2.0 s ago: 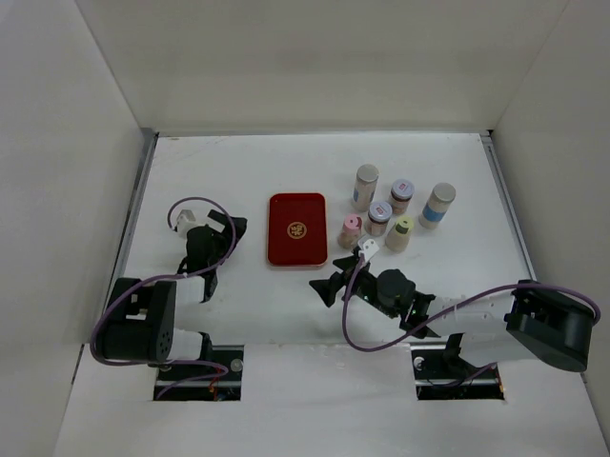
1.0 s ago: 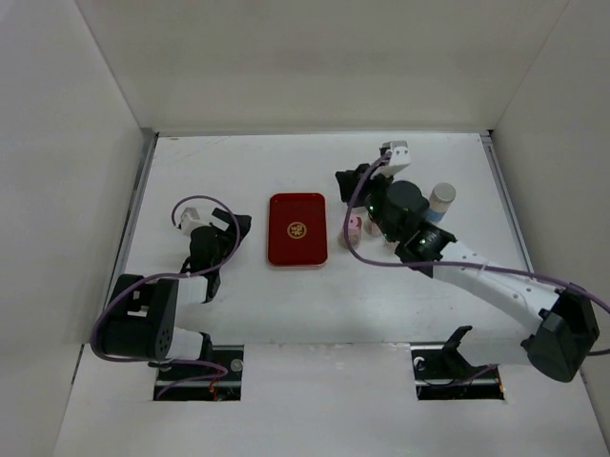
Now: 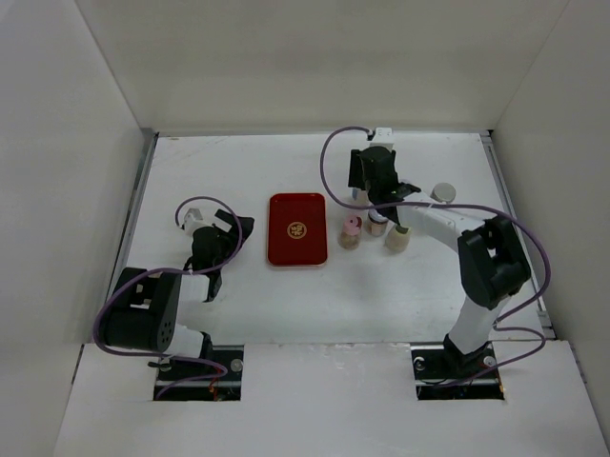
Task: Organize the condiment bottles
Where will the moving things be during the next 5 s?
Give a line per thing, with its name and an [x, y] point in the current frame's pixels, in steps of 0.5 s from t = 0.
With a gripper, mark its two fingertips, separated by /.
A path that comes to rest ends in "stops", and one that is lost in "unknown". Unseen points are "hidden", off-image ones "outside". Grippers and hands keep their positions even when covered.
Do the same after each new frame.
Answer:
tall white bottle with silver lid: [365, 187] [315, 182] [290, 187] [285, 190] stops
tall bottle with blue band: [437, 206] [437, 206] [437, 206] [437, 206] [437, 206] [437, 206] [426, 191] [408, 170] [341, 175] [307, 193] [308, 191]
robot's right gripper: [355, 171]/[376, 171] [311, 165]/[333, 161] [277, 177]/[298, 171] [271, 183]/[296, 175] [347, 137]/[381, 138] [431, 171]/[463, 183] [434, 185]/[456, 194] [424, 156]/[447, 165] [306, 172]/[328, 169] [299, 181]/[319, 177] [296, 177]/[320, 173]

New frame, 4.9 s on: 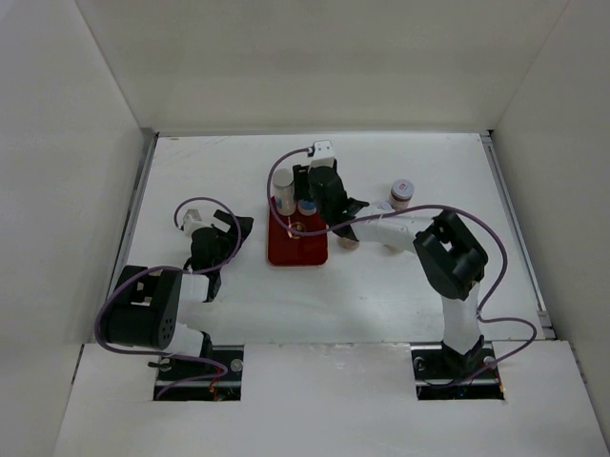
pink-capped shaker: [351, 231] [351, 231] [351, 231] [351, 231] [341, 225] [293, 218] [283, 219] stops
robot's right gripper: [298, 179]/[319, 175] [304, 160]/[331, 158] [345, 206]/[370, 204] [342, 217]/[366, 214] [341, 220]/[358, 217] [282, 208]/[298, 203] [274, 213]/[290, 207] [272, 213]/[296, 204] [388, 186]/[419, 191] [392, 211]/[420, 217] [394, 222]/[411, 225]

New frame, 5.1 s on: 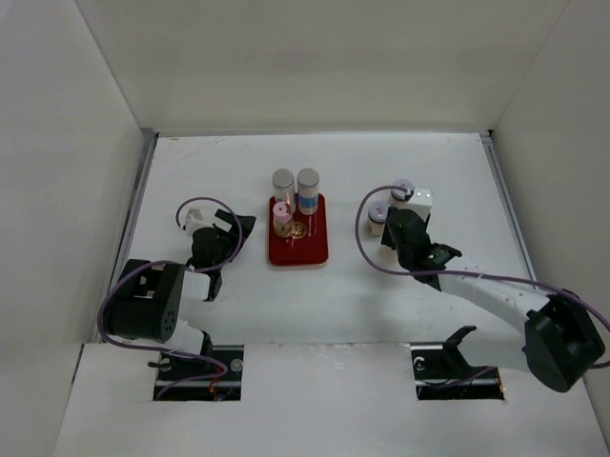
yellow-capped shaker: [393, 244] [329, 227] [308, 220] stops
short jar with white lid: [378, 218] [378, 218] [378, 218] [378, 218] [378, 218] [378, 218] [359, 225] [302, 245] [286, 243] stops
robot's right gripper: [389, 227]/[406, 229] [324, 213]/[341, 211] [298, 209]/[314, 205] [296, 205]/[317, 200] [327, 192]/[356, 189] [362, 205]/[392, 207] [367, 213]/[390, 215] [285, 239]/[306, 231] [272, 239]/[293, 230] [273, 234]/[299, 224] [383, 179]/[414, 186]

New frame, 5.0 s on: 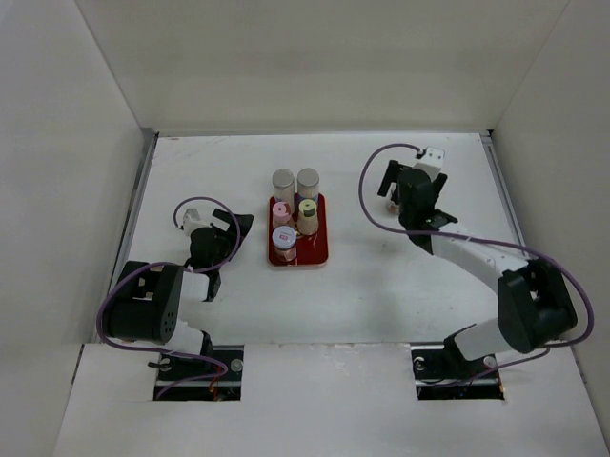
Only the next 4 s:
short jar with white lid: [400, 196] [400, 196] [379, 213] [319, 239] [312, 241] stops
robot's left gripper: [237, 236]/[251, 216] [238, 237]/[251, 217] [238, 238]/[252, 217] [238, 237]/[252, 217] [238, 238]/[251, 217] [238, 237]/[252, 217] [233, 233]/[252, 215] [216, 230]/[239, 210] [210, 233]/[236, 214]
robot's right gripper: [388, 179]/[419, 187] [390, 180]/[417, 187] [374, 200]/[396, 203] [309, 230]/[331, 225] [301, 233]/[322, 228] [328, 208]/[349, 206] [378, 220]/[379, 220] [365, 219]/[367, 219] [356, 222]/[375, 222]

